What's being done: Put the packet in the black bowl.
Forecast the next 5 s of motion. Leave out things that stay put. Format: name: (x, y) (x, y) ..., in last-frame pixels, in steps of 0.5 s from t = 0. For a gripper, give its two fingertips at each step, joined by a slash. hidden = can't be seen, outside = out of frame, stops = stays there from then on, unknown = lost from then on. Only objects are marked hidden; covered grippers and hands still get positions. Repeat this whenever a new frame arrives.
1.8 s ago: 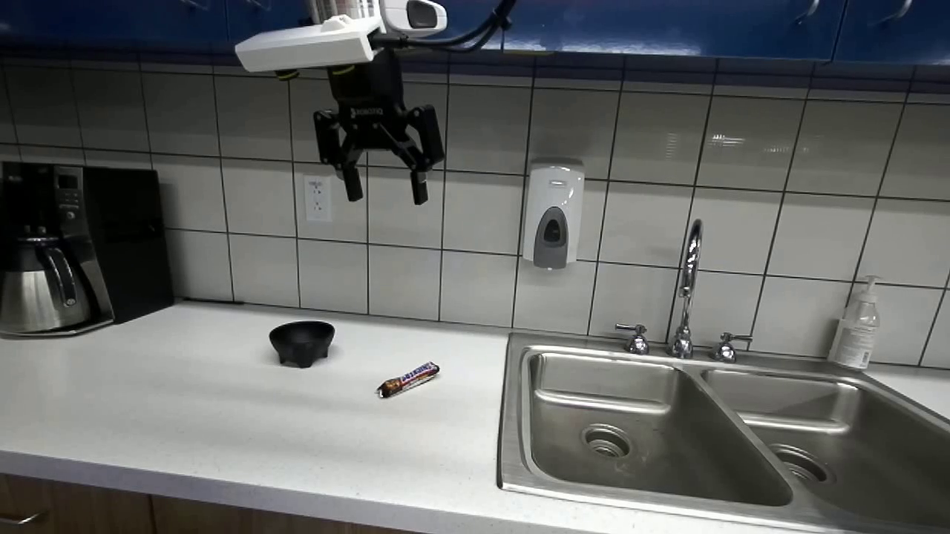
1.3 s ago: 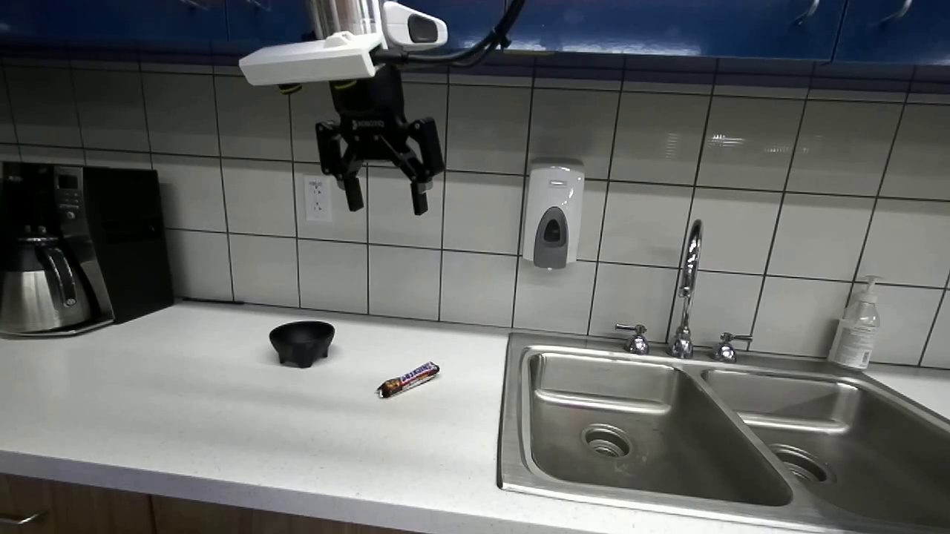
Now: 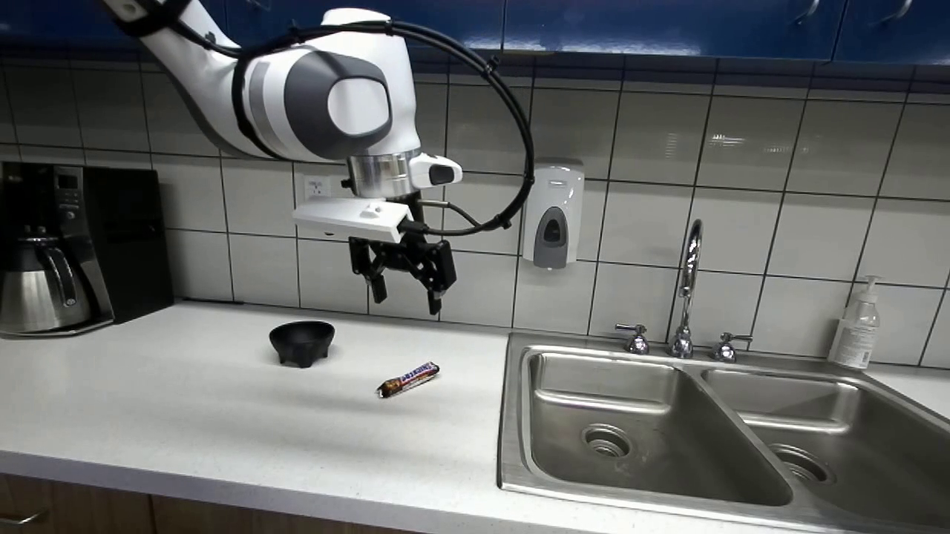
gripper: (434, 310)/(382, 302) (432, 333)/(384, 321) (435, 345)/(389, 335) (437, 356)/(394, 345) (437, 366)/(398, 354) (433, 375)/(395, 362) (432, 382)/(396, 370) (433, 386)/(397, 374) (425, 389)/(402, 381) (419, 385)/(411, 383) (419, 382)/(412, 380)

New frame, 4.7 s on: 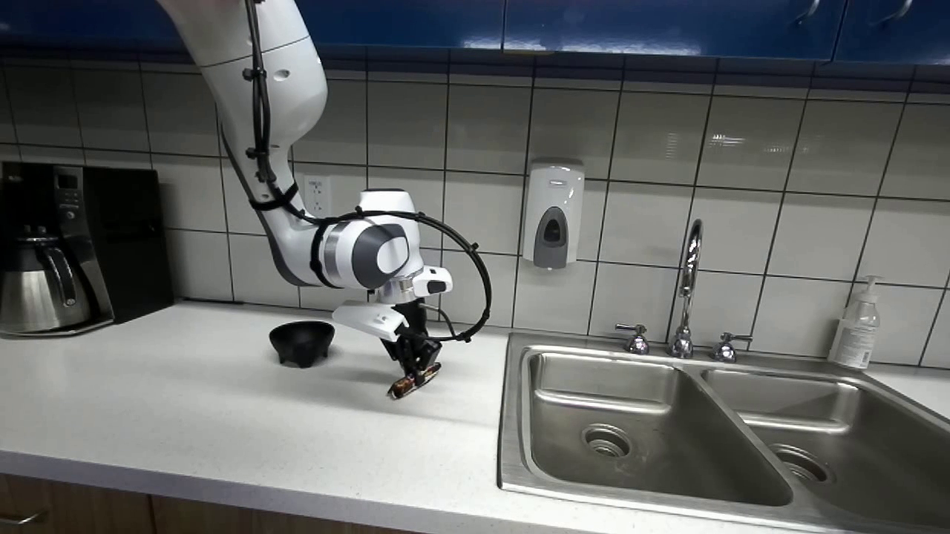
Snickers candy bar packet: (414, 381) (414, 374) (410, 359) (400, 347) (387, 341) (366, 341) (345, 340) (328, 335) (309, 330) (296, 327) (293, 325)
gripper: (419, 385)/(411, 382) (419, 378)/(412, 375) (415, 363)/(407, 361) (406, 350)/(398, 349) (397, 341)/(388, 341) (375, 343)/(366, 343) (353, 340)/(344, 340) (337, 334)/(327, 334) (318, 328)/(308, 329) (300, 325)/(290, 326) (301, 322)/(291, 324)

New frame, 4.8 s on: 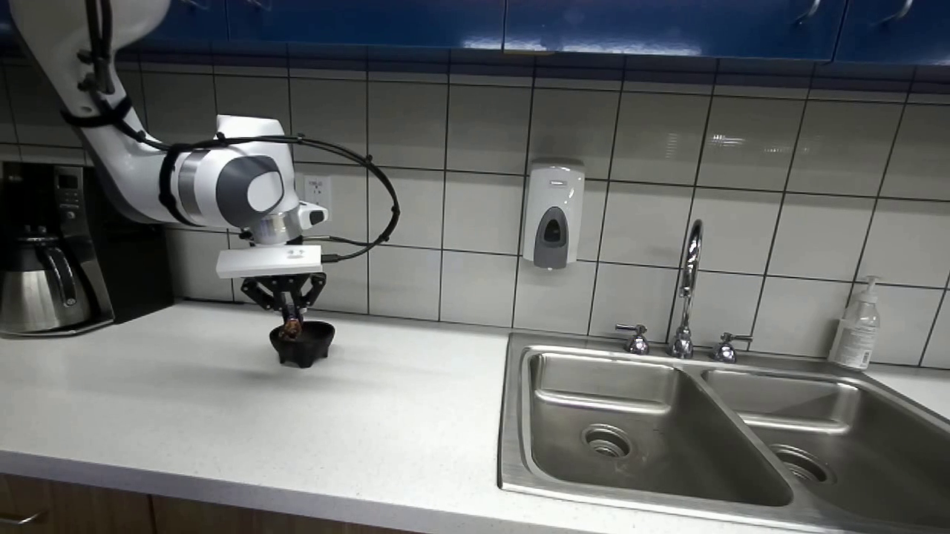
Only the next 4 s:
gripper: (299, 323)/(289, 324) (301, 323)/(291, 324) (299, 324)/(290, 326) (300, 328)/(290, 330) (317, 321)/(284, 327) (326, 318)/(280, 326) (323, 321)/(275, 329) (310, 324)/(257, 333) (296, 325)/(237, 335)

